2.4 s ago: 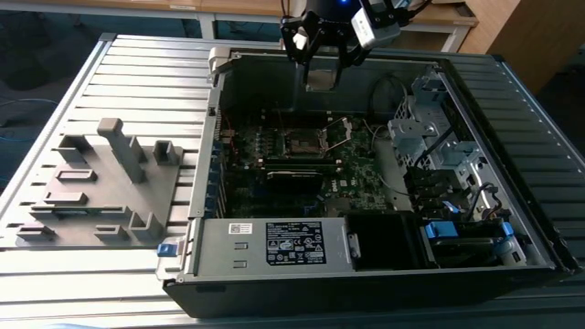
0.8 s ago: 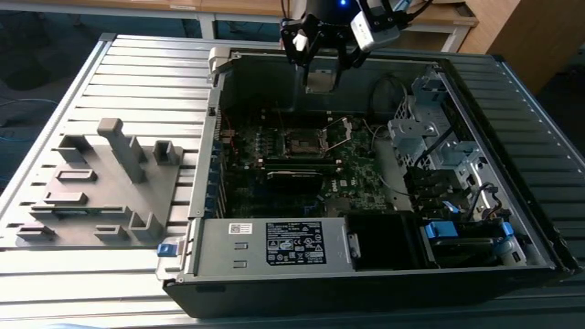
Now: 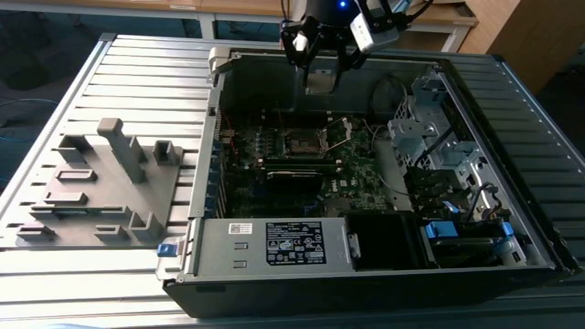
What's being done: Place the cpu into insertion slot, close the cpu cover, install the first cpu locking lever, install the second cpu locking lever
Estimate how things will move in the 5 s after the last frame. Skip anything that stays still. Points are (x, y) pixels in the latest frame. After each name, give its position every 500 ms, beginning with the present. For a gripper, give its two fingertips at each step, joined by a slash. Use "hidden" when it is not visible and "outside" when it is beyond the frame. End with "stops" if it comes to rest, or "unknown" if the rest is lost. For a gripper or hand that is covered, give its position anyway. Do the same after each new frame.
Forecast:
silver square CPU: (320, 84) (320, 85) (320, 86) (319, 87) (319, 88) (319, 90) (318, 93) (318, 94) (318, 94) (318, 97) (317, 101)
gripper: (332, 89)/(306, 88) (332, 90)/(306, 89) (332, 91)/(306, 90) (332, 91)/(306, 90) (332, 93)/(306, 92) (331, 96)/(306, 95) (331, 98)/(305, 97) (331, 99)/(305, 99) (331, 99)/(305, 99) (330, 102)/(305, 101) (329, 105)/(304, 105)

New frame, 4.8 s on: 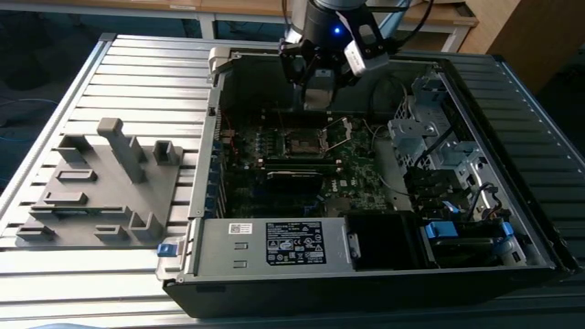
gripper: (330, 104)/(304, 103) (329, 107)/(304, 107) (328, 111)/(304, 110) (328, 111)/(304, 111) stops

